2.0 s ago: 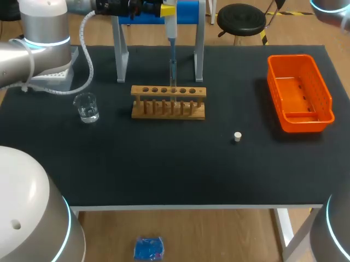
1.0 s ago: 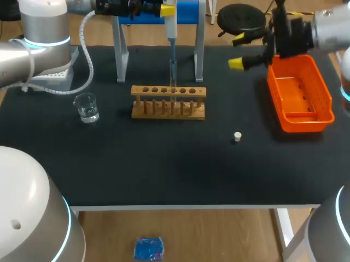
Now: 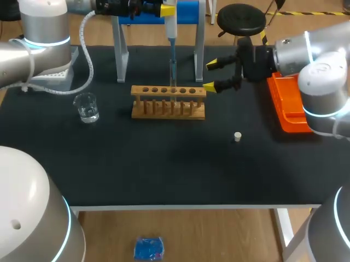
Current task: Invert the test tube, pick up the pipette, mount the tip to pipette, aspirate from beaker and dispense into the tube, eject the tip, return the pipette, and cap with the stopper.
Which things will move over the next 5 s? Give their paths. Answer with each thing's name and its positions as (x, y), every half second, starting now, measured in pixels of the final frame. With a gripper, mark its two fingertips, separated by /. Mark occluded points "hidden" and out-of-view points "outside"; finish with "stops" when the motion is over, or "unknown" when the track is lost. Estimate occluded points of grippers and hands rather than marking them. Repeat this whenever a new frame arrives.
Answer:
white and blue pipette: (171, 16) (171, 16) (171, 16) (172, 14) (173, 11) (174, 7) (174, 3) (173, 0) (154, 13) (148, 41) (158, 55)
translucent pipette tip: (173, 70) (173, 70) (173, 70) (174, 68) (174, 65) (174, 61) (173, 55) (172, 47) (152, 67) (148, 94) (157, 105)
robot's left gripper: (177, 3)/(176, 8) (177, 3)/(176, 8) (177, 3)/(176, 8) (178, 1)/(178, 5) outside/(179, 2) outside outside outside outside (154, 32)/(154, 38) (171, 45)/(171, 53)

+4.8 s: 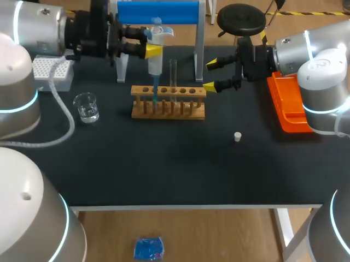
white and blue pipette: (156, 54) (161, 58) (166, 62) (170, 65) stops
translucent pipette tip: (155, 104) (160, 107) (165, 111) (169, 113) stops
robot's left gripper: (163, 40)/(163, 47) (178, 49)/(178, 56) (180, 50)/(180, 56) (176, 52)/(177, 59) stops
robot's right gripper: (202, 87)/(205, 69) (202, 87)/(205, 69) (202, 87)/(205, 69) (202, 87)/(205, 69) (202, 87)/(205, 69) (208, 89)/(209, 71) (226, 104)/(221, 82) (216, 106)/(211, 84) (195, 98)/(190, 76) (173, 88)/(170, 65) (162, 83)/(161, 62)

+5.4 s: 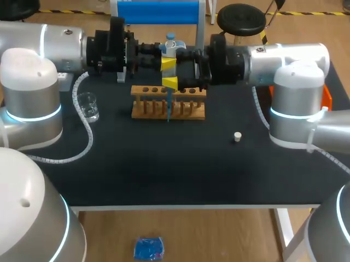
robot's right gripper: (160, 80)/(159, 60) (156, 81)/(157, 59) (156, 81)/(159, 59) (157, 81)/(160, 59) (158, 81)/(160, 59) (158, 83)/(160, 61) (157, 81)/(157, 58) (155, 75)/(155, 64) (156, 73)/(156, 67) stops

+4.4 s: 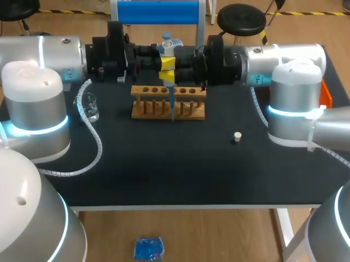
white and blue pipette: (169, 65) (170, 65) (171, 65) (172, 65) (205, 58) (239, 50) (279, 41) (310, 43) (321, 49) (322, 54) (323, 59)
translucent pipette tip: (173, 114) (172, 114) (172, 114) (172, 114) (199, 105) (228, 96) (262, 90) (292, 90) (302, 93) (304, 97) (305, 102)
robot's left gripper: (173, 52)/(175, 58) (173, 53)/(175, 59) (172, 51)/(176, 62) (170, 46)/(178, 68) stops
robot's right gripper: (157, 73)/(157, 67) (155, 74)/(155, 68) (154, 74)/(154, 67) (160, 73)/(159, 67) (188, 67)/(186, 61) (228, 57)/(225, 51) (268, 48)/(265, 43) (299, 50)/(296, 44) (309, 55)/(307, 49) (312, 63)/(309, 58) (312, 66)/(309, 61)

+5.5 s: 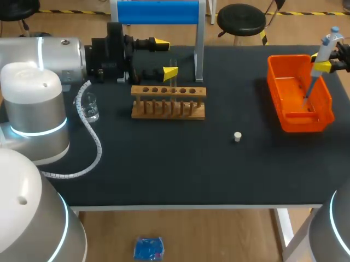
robot's left gripper: (170, 46)/(177, 68) (170, 46)/(177, 68) (177, 37)/(187, 57) (216, 11)/(230, 30) (252, 4)/(268, 22) (277, 6)/(294, 23) (287, 12)/(306, 27) (288, 12)/(307, 27) (293, 15)/(311, 30) (309, 24)/(313, 27) (323, 27)/(323, 27)

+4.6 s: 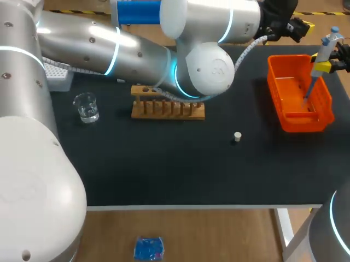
translucent pipette tip: (305, 102) (305, 102) (305, 102) (305, 102) (305, 102) (306, 102) (307, 103) (307, 104) (304, 107) (296, 113) (289, 118)
robot's left gripper: (313, 26)/(314, 26) (326, 27)/(326, 27) (327, 32)/(327, 32) (327, 33)/(327, 33) (327, 34)/(327, 34) (327, 36)/(327, 36) (326, 38)/(326, 38) (327, 38)/(327, 38) (326, 41)/(326, 41) (326, 38)/(326, 38) (314, 22)/(328, 32)

